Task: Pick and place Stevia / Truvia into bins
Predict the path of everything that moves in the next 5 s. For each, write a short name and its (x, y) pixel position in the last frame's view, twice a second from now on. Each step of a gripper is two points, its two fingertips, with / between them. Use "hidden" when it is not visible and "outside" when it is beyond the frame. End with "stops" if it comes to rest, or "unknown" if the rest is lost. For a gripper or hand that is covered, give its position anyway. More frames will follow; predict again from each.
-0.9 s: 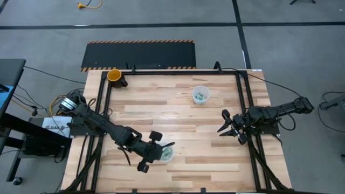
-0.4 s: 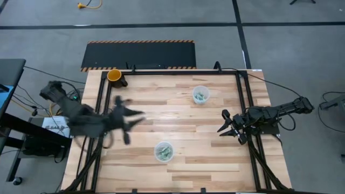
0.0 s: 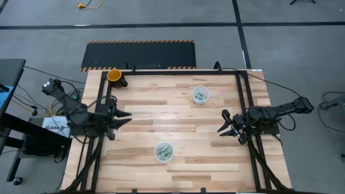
robot's left gripper: (132, 113)/(132, 117) (126, 110)/(125, 114) (131, 118)/(131, 121) (130, 112)/(131, 115) (130, 110)/(130, 113) (131, 117)/(131, 120) (133, 118)/(132, 121) stops
robot's right gripper: (220, 135)/(218, 132) (220, 135)/(218, 132) (220, 135)/(218, 132) (220, 135)/(218, 132) (220, 135)/(218, 132) (219, 135)/(218, 132) (229, 140)/(226, 138) (220, 126)/(218, 124) (217, 129)/(215, 126) (219, 134)/(217, 131) (219, 134)/(217, 131)

